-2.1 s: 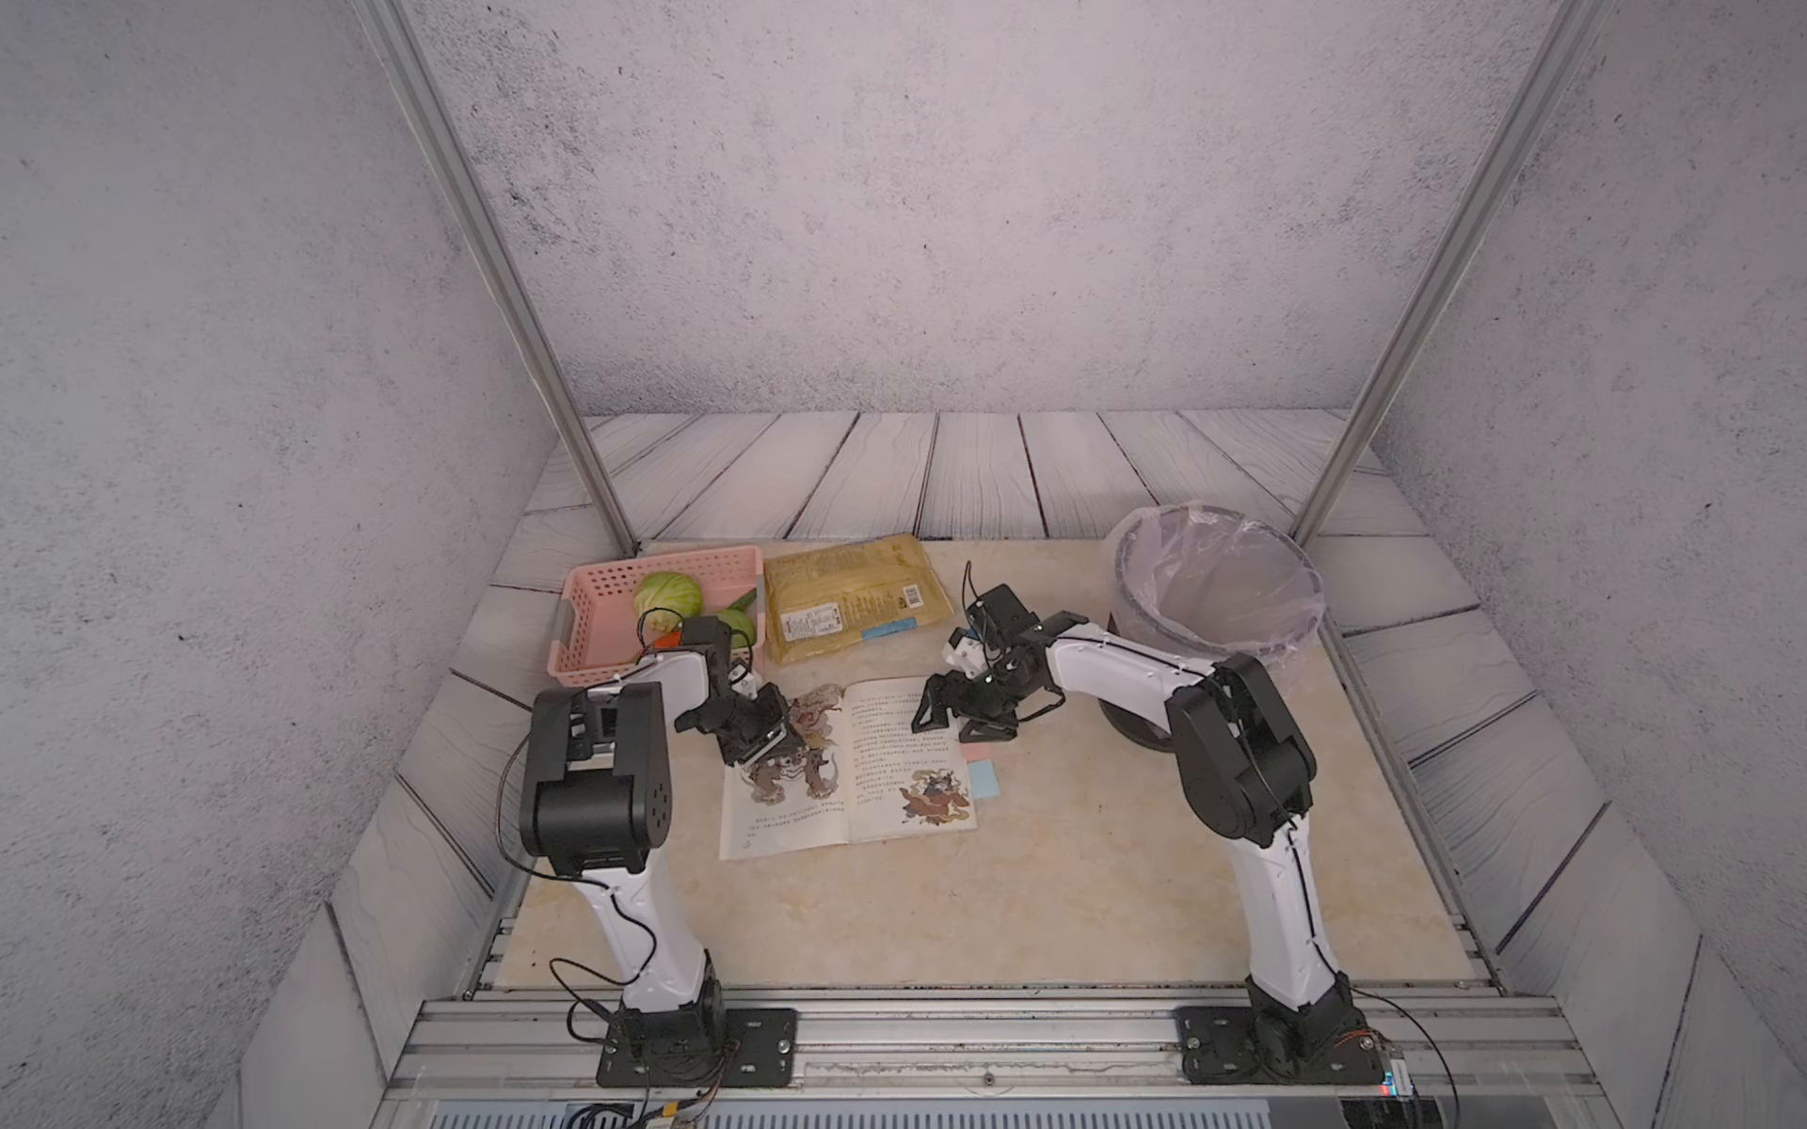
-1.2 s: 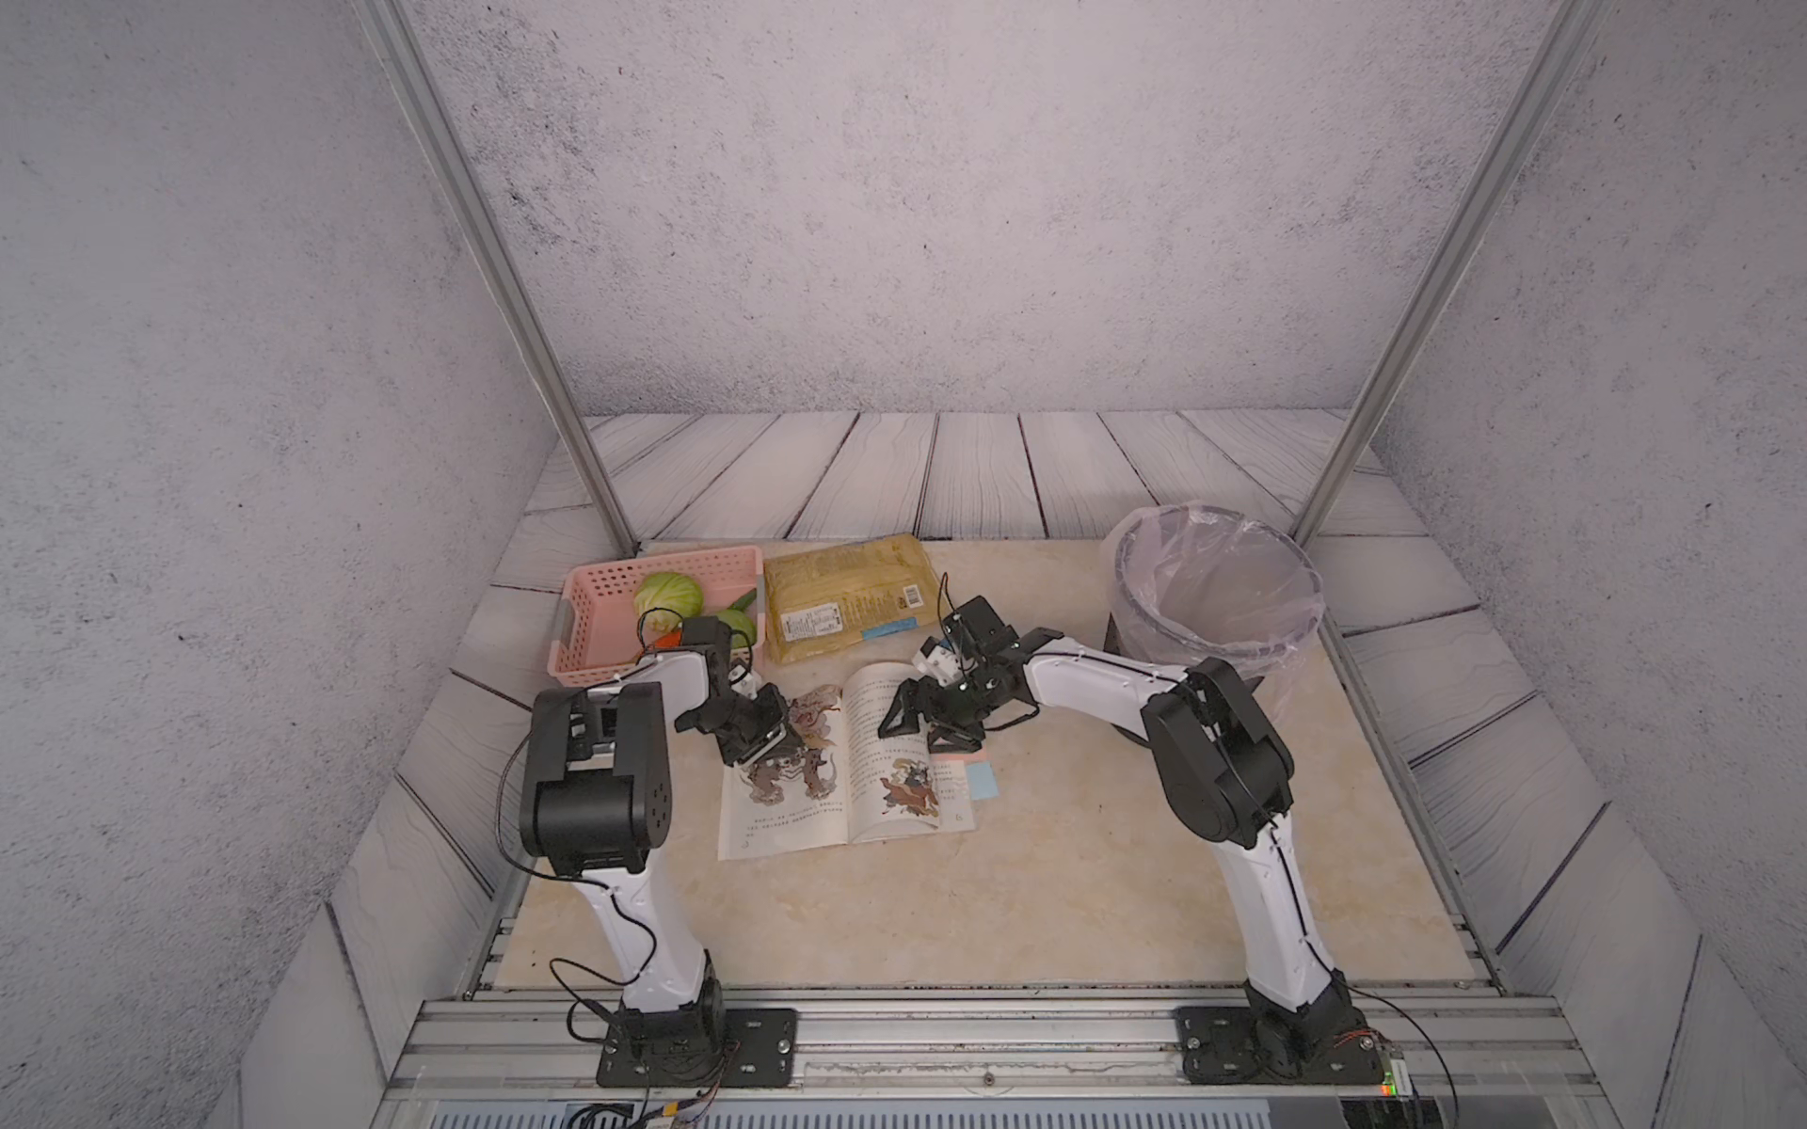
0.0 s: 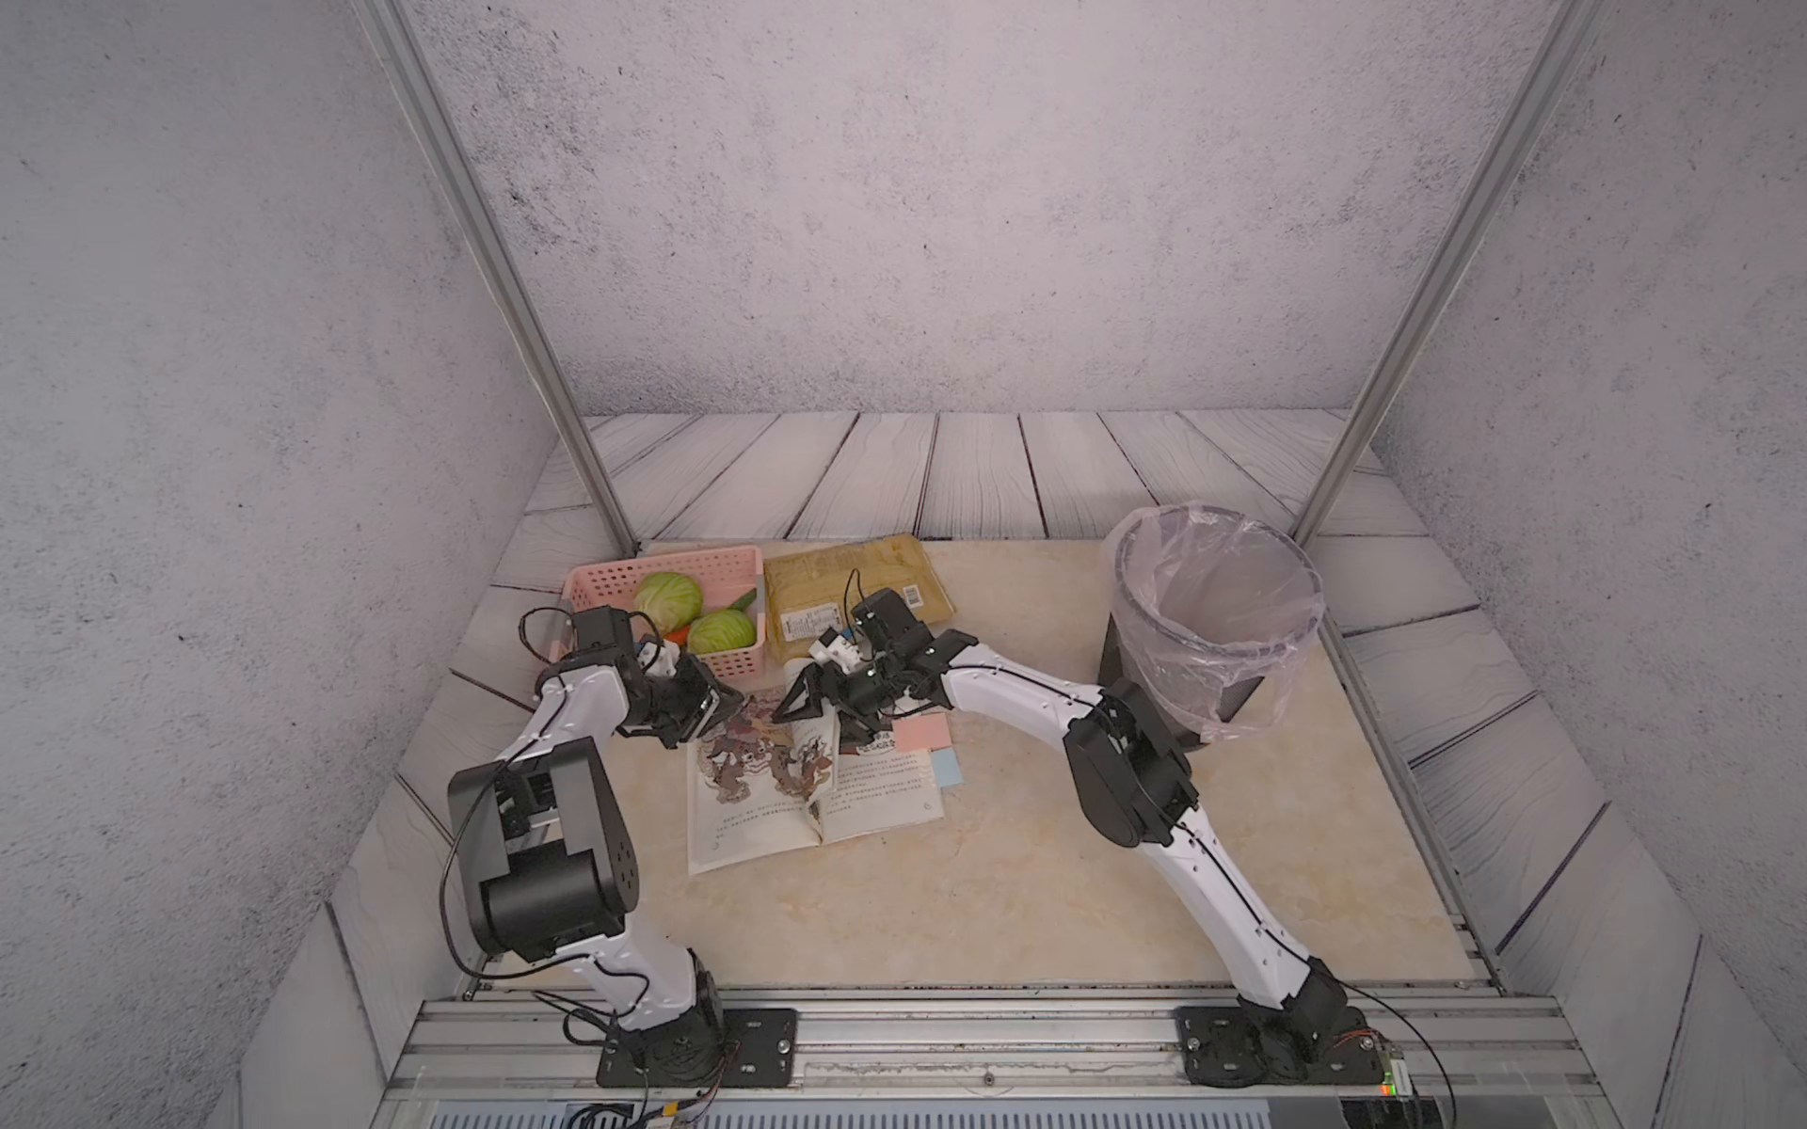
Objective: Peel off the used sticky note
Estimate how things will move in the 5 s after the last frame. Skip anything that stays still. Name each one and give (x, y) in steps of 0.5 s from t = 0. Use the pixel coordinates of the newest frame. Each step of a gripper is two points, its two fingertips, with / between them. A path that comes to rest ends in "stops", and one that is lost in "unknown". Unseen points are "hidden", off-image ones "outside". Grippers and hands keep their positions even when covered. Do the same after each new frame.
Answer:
yellow picture book: (813, 773) (765, 790) (762, 793) (776, 790) (868, 751) (870, 752) (858, 744) (835, 742) (871, 758) stops
pink sticky note: (920, 731) (872, 734) hidden hidden hidden hidden (932, 686) (898, 679) (980, 738) (1002, 754) (1002, 754)
blue sticky note: (940, 768) (898, 765) (901, 768) (909, 768) (995, 765) (993, 761) (961, 729) (911, 716) (991, 777) (1014, 793) (1014, 793)
robot's left gripper: (737, 706)/(743, 697) (696, 701)/(702, 691) (633, 693)/(647, 663) (649, 741)/(657, 713) (755, 736)/(763, 719) (790, 749)/(794, 740) (790, 749)/(795, 740) (847, 714)/(855, 708) (903, 760)/(911, 755) stops
robot's right gripper: (771, 721)/(806, 743) (721, 708)/(757, 735) (686, 762)/(722, 791) (710, 762)/(743, 790) (803, 720)/(833, 753) (808, 721)/(841, 751) (911, 655)/(953, 674) (938, 696)/(981, 710) (984, 700)/(1028, 714) (1004, 721)/(1049, 734) (992, 733)/(1033, 747)

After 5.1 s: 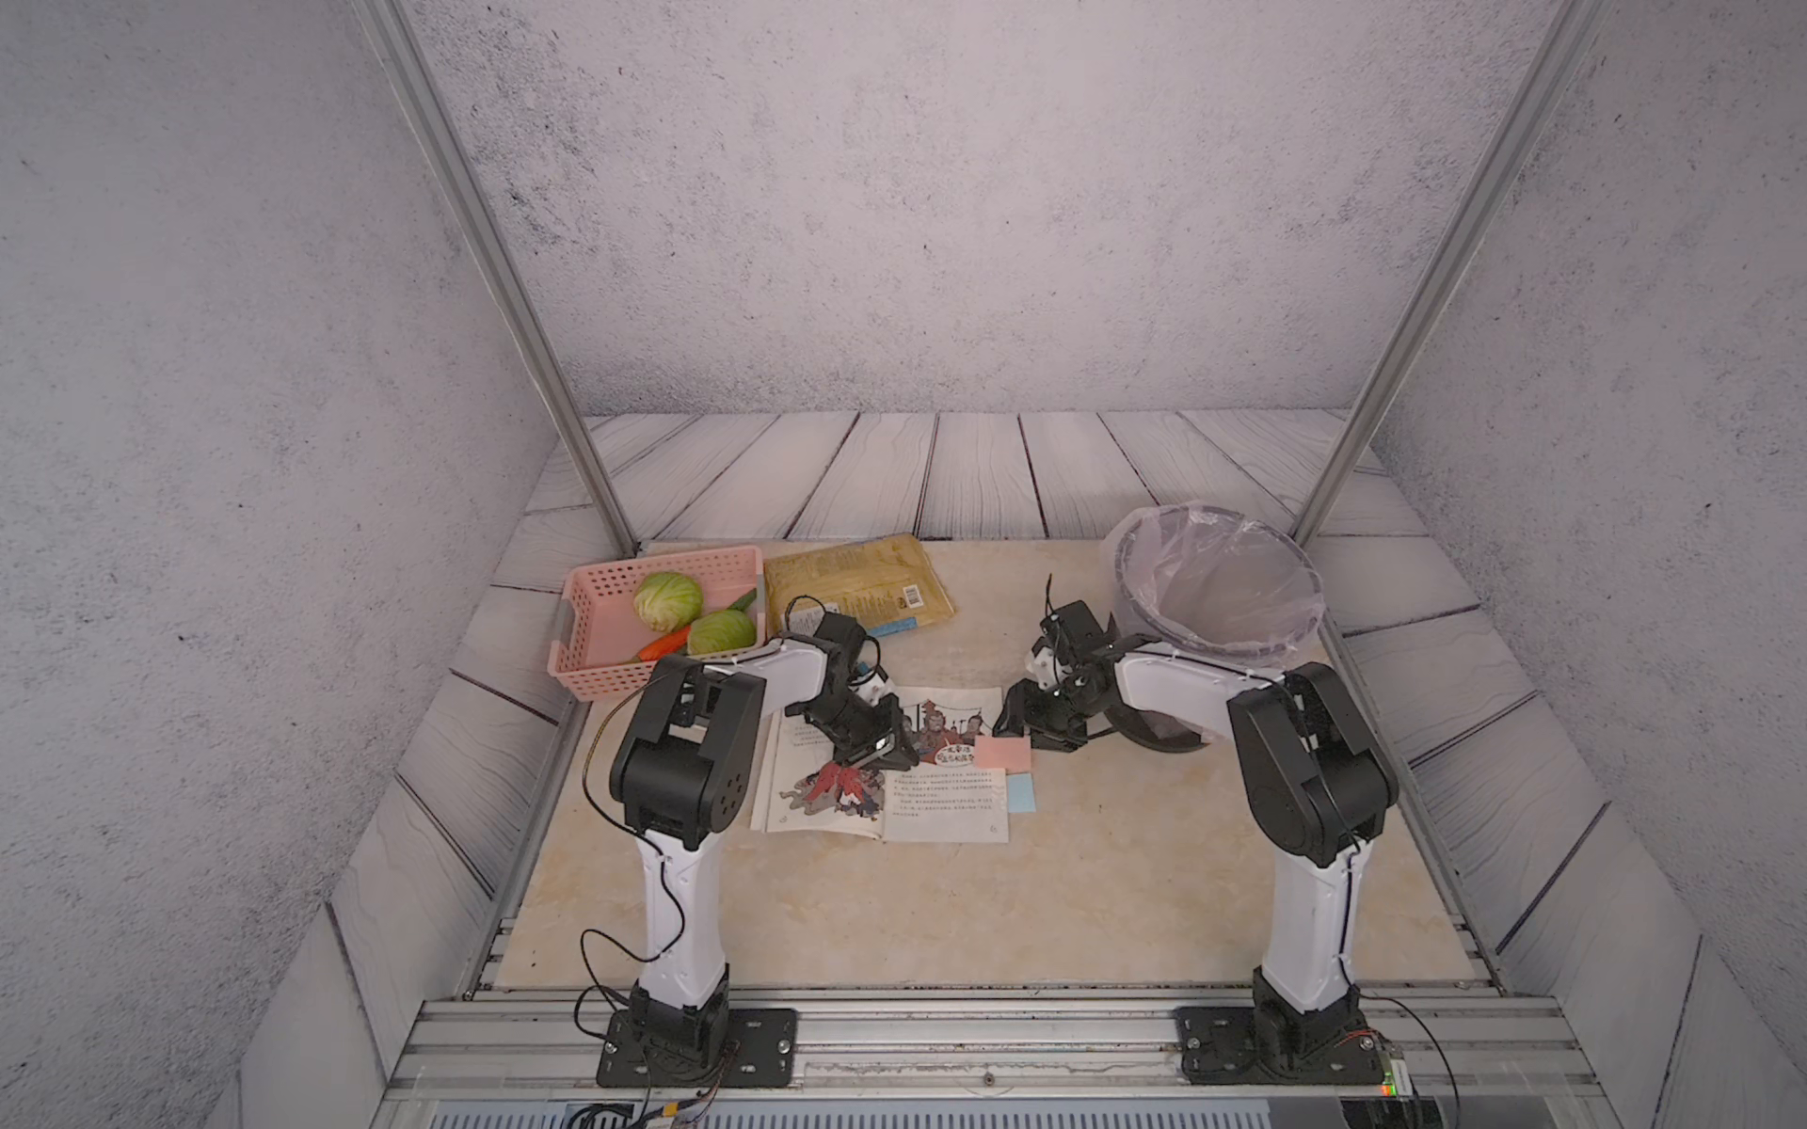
pink sticky note: (1002, 754) (997, 737) (992, 720) (1049, 628) (1205, 564) (1223, 610) hidden hidden hidden hidden hidden
robot's right gripper: (993, 733)/(1026, 745) (1006, 734)/(1018, 738) (1000, 725)/(1000, 725) (1057, 609)/(1058, 610) (1228, 549)/(1228, 549) (1222, 557)/(1253, 570) (1118, 625)/(1157, 640) (1003, 763)/(1039, 771) (978, 799)/(1003, 805) stops

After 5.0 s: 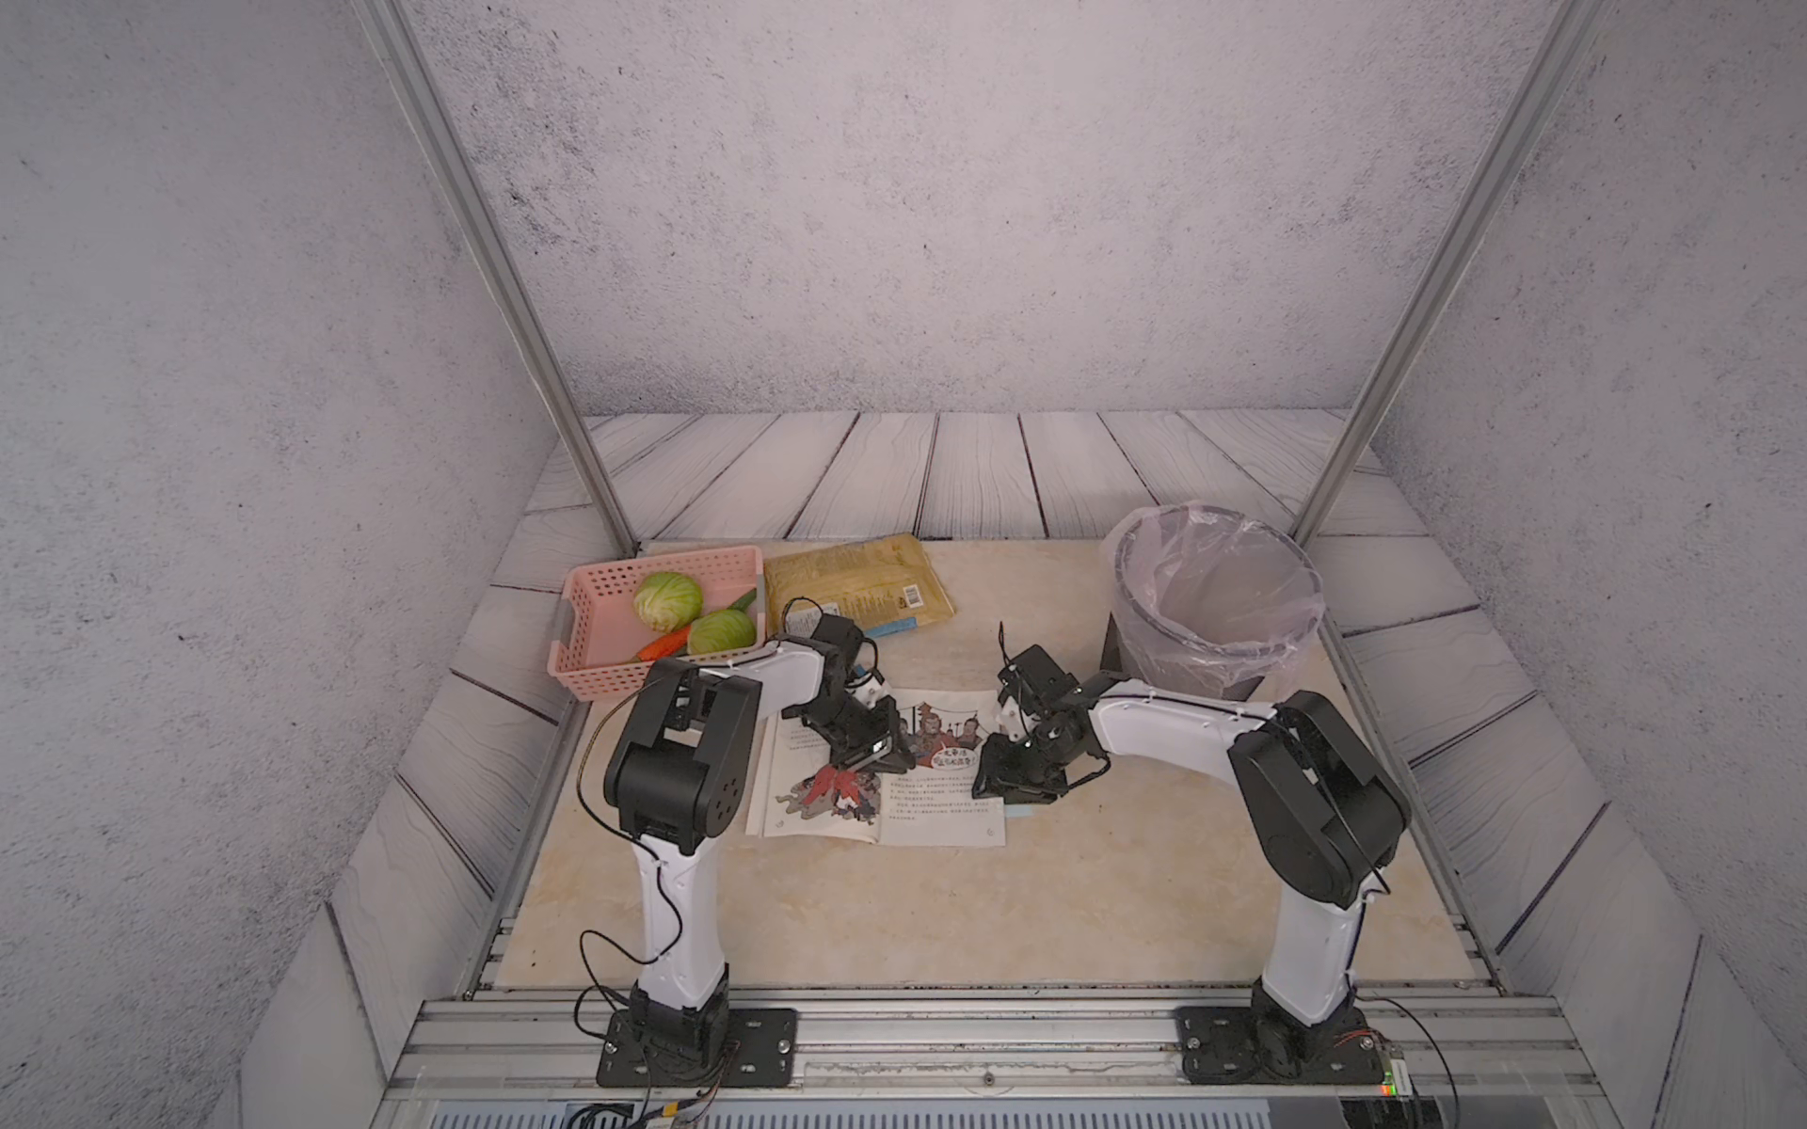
blue sticky note: (1011, 796) (1002, 796) (1000, 796) (997, 798) (993, 794) (976, 777) (965, 768) (963, 768) (951, 768) (942, 765) (934, 762)
robot's left gripper: (906, 769)/(914, 765) (899, 732)/(908, 727) (863, 768)/(872, 763) (865, 771)/(873, 765) (865, 771)/(874, 765) (865, 771)/(874, 765) (865, 770)/(874, 765) (864, 768)/(873, 763) (843, 744)/(853, 736) stops
robot's right gripper: (974, 795)/(1004, 800) (969, 793)/(998, 800) (969, 793)/(997, 800) (965, 793)/(993, 801) (946, 785)/(973, 795) (916, 759)/(942, 770) (897, 747)/(922, 758) (900, 755)/(927, 766) (896, 755)/(924, 769) (869, 729)/(900, 751) (871, 733)/(903, 759)

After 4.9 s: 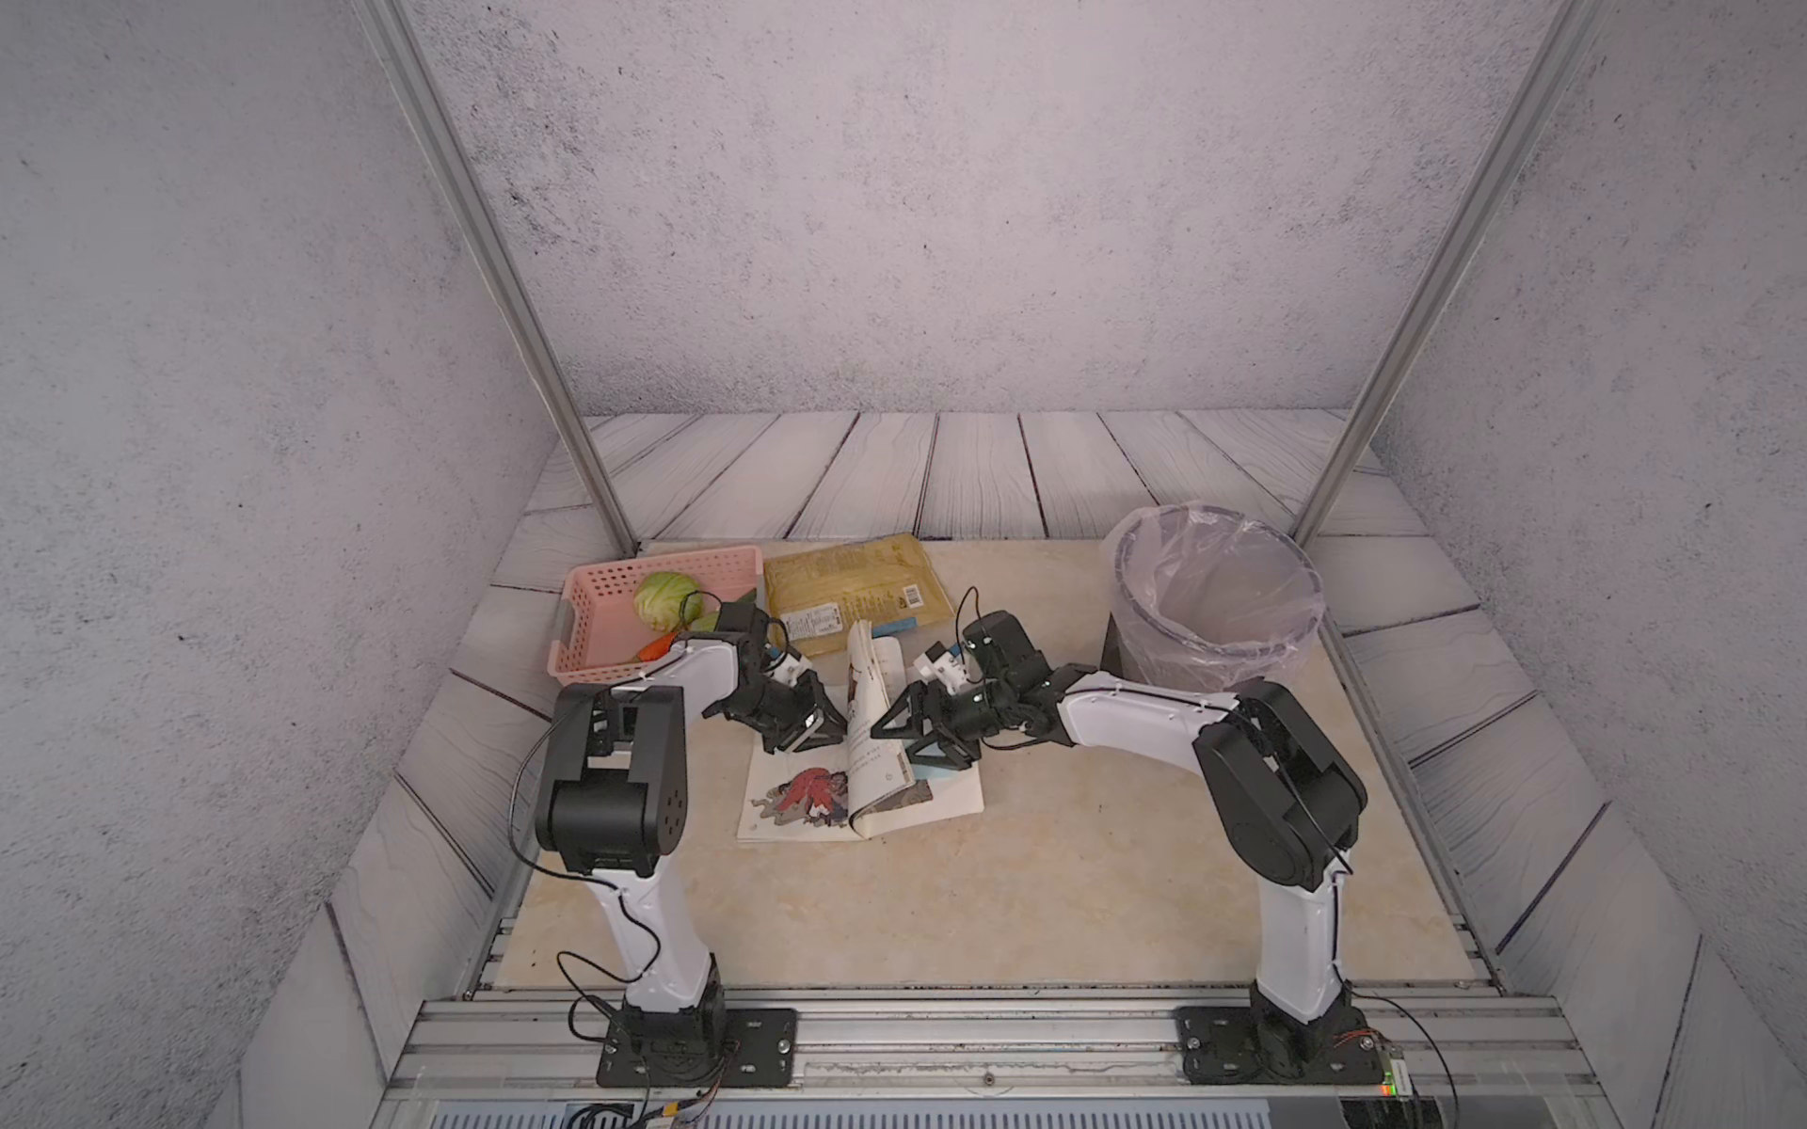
yellow picture book: (861, 751) (864, 751) (864, 751) (864, 751) (864, 753) (864, 754) (864, 754) (864, 754) (865, 754) (872, 755) (898, 763)
blue sticky note: (935, 762) (931, 762) (929, 762) (928, 763) (927, 766) (926, 768) (926, 768) (926, 768) (927, 769) (938, 779) (965, 803)
robot's left gripper: (842, 738)/(851, 729) (843, 737)/(851, 729) (840, 736)/(848, 727) (774, 666)/(786, 654) (870, 645)/(891, 638) (845, 662)/(868, 657) (802, 680)/(825, 675) (821, 632)/(843, 625) (782, 705)/(803, 693) (869, 740)/(887, 729) (908, 759)/(925, 749)
robot's right gripper: (871, 735)/(902, 758) (866, 726)/(902, 755) (865, 725)/(900, 757) (866, 726)/(901, 759) (868, 730)/(904, 762) (868, 732)/(904, 765) (868, 732)/(904, 764) (868, 732)/(904, 764) (869, 734)/(906, 766) (878, 735)/(917, 765) (948, 733)/(994, 756)

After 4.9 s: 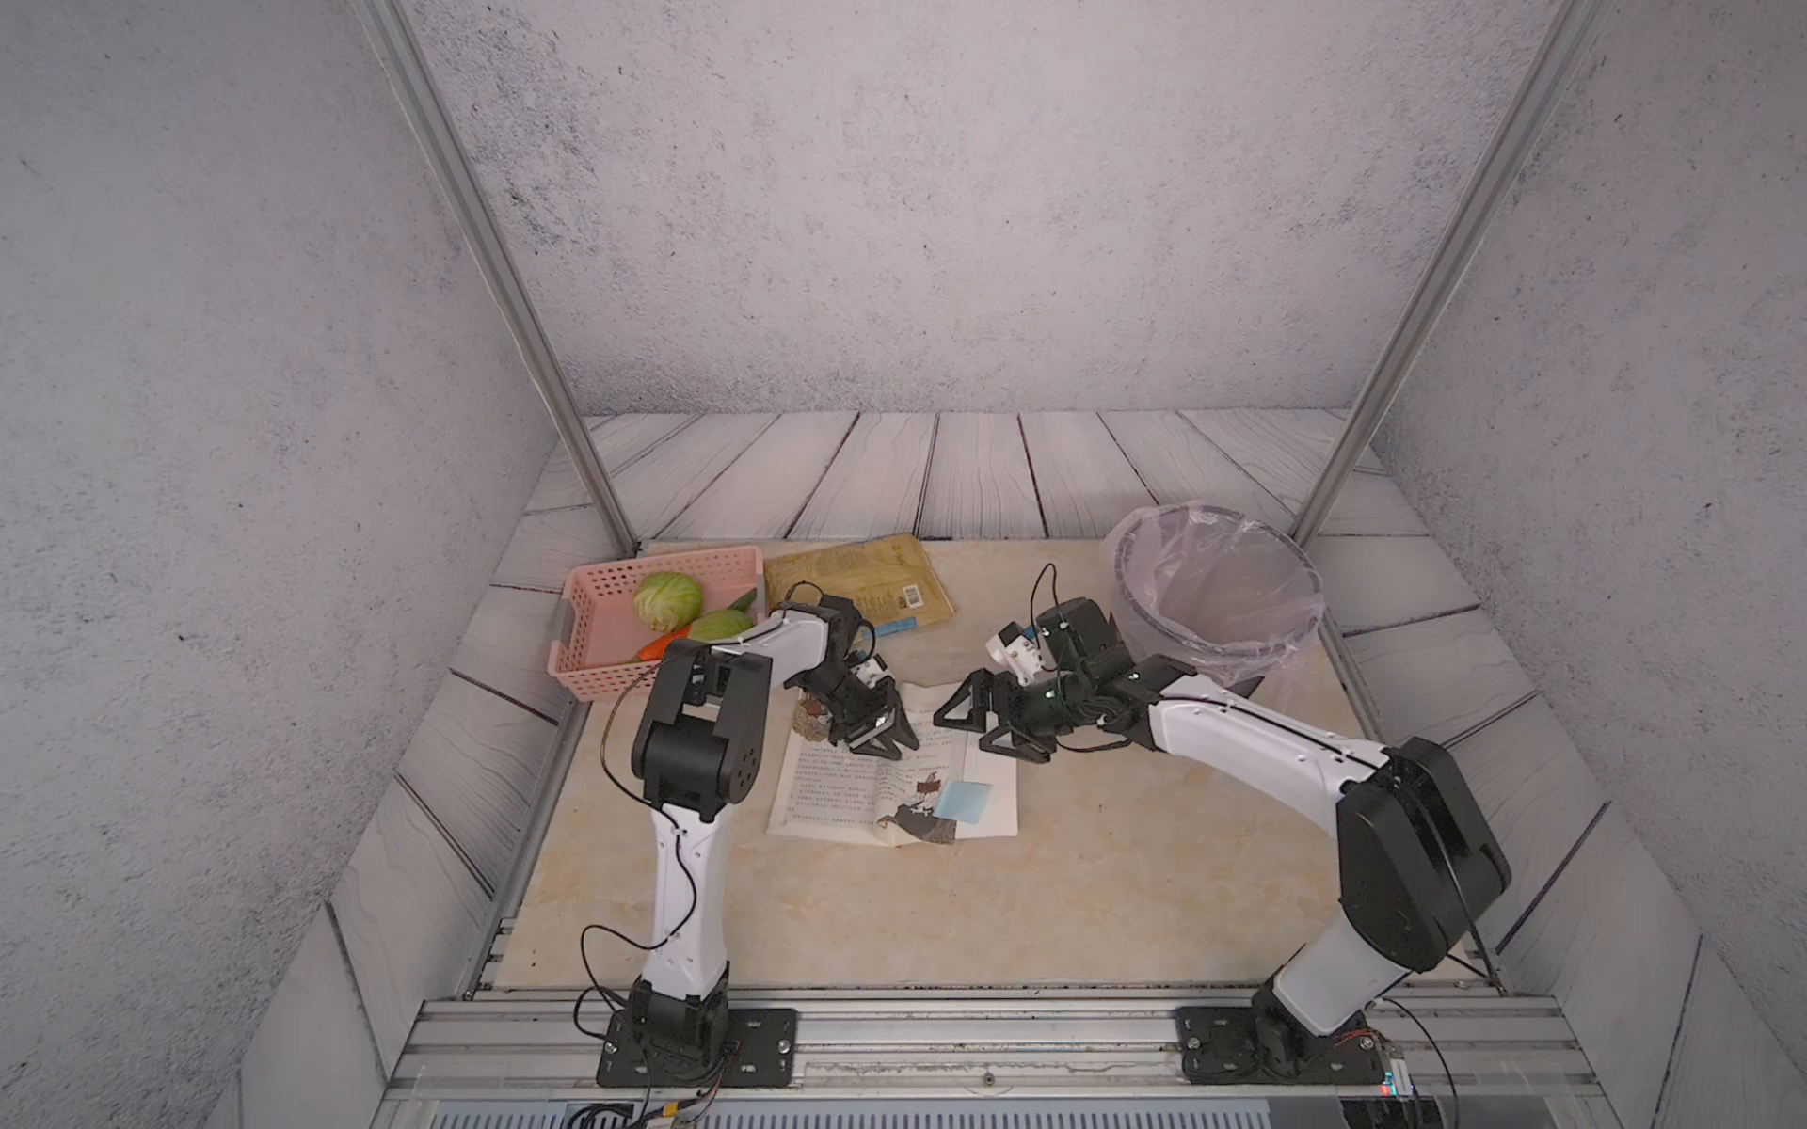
yellow picture book: (895, 762) (909, 768) (908, 768) (907, 768) (872, 755) (855, 753) (855, 765) (919, 788) (937, 786) (931, 780) (923, 774)
blue sticky note: (963, 802) (974, 810) (968, 770) (961, 731) (1122, 608) hidden hidden hidden hidden hidden hidden
robot's left gripper: (900, 757)/(917, 747) (912, 761)/(929, 752) (912, 761)/(929, 752) (912, 762)/(929, 752) (880, 682)/(895, 669) (816, 670)/(832, 655) (821, 752)/(838, 740) (882, 759)/(896, 745) (862, 741)/(888, 726) (771, 688)/(822, 671) (716, 693)/(781, 681)
robot's right gripper: (935, 721)/(979, 746) (973, 793)/(1007, 810) (973, 811)/(980, 815) (965, 761)/(965, 761) (1140, 575)/(1140, 575) (1180, 586)/(1225, 600) (1189, 579)/(1251, 596) (1024, 711)/(1071, 715) (977, 799)/(1029, 805) (930, 760)/(980, 766) (973, 711)/(1037, 702)

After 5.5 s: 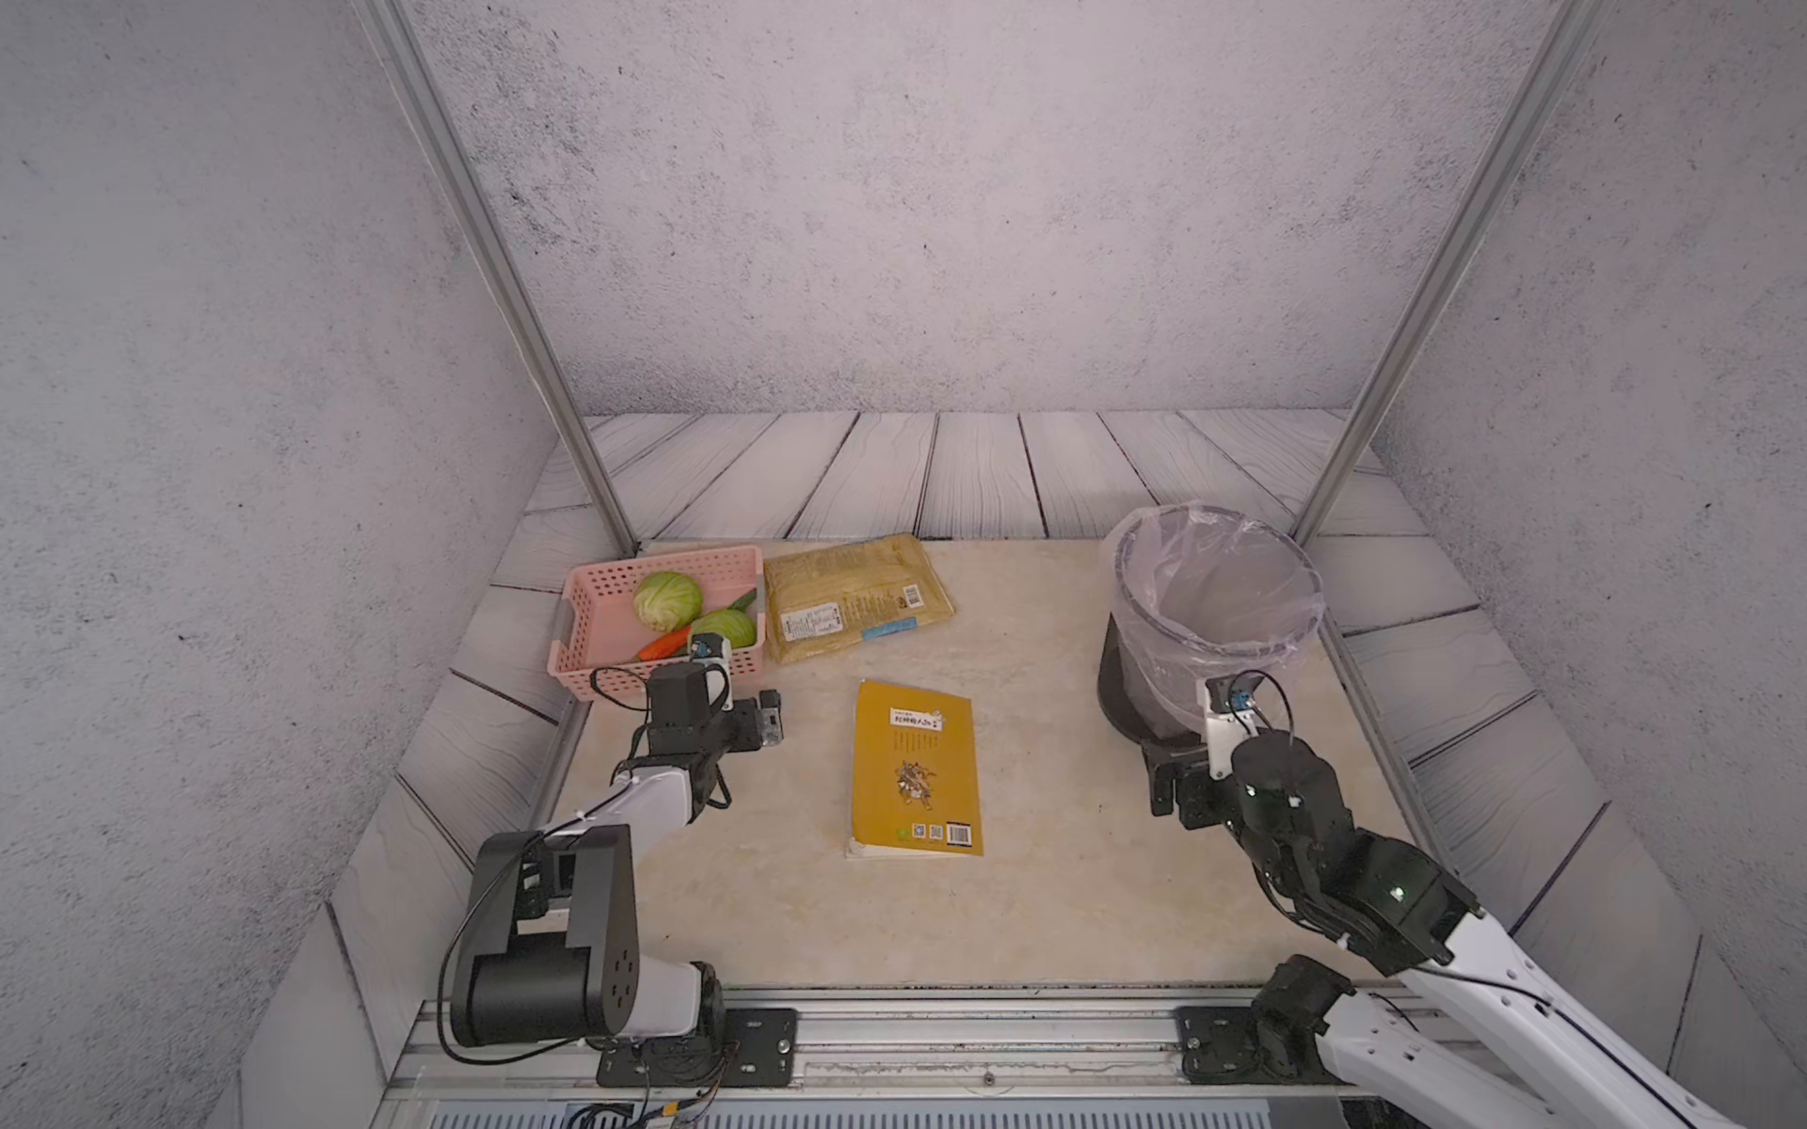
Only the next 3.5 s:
trash bin with plastic liner: (1206, 624) (1204, 621) (1203, 618) (1196, 602) (1194, 598) (1193, 594) (1190, 585) (1189, 579)
robot's right gripper: (1146, 743)/(1230, 728) (1192, 736)/(1279, 739) (1196, 724)/(1276, 727) (1176, 704)/(1253, 704) (1172, 700)/(1248, 699) (1169, 702)/(1244, 700) (1173, 684)/(1245, 683) (1182, 683)/(1256, 687)

